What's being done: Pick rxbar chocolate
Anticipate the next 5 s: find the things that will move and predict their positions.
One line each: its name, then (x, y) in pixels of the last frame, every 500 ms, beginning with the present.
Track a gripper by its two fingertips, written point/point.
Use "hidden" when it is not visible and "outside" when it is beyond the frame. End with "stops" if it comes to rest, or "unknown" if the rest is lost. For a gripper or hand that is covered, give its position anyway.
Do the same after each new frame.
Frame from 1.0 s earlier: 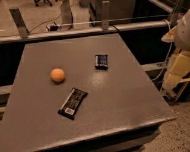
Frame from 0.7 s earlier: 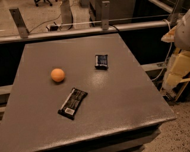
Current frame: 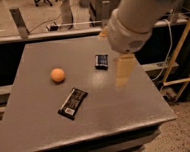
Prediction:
black chocolate RXBAR: (73, 103) (73, 103) (73, 103) (73, 103) (73, 103) (73, 103) (73, 103) (73, 104) (75, 105) (73, 104) (79, 94)
robot gripper: (98, 38)/(120, 88) (85, 49)/(113, 92) (73, 59)/(107, 96) (61, 71)/(100, 100) (52, 83)/(94, 103) (50, 85)/(93, 105) (50, 88)/(92, 107) (54, 93)/(90, 108) (67, 101)/(83, 108) (66, 100)/(80, 107) (72, 90)/(87, 97)

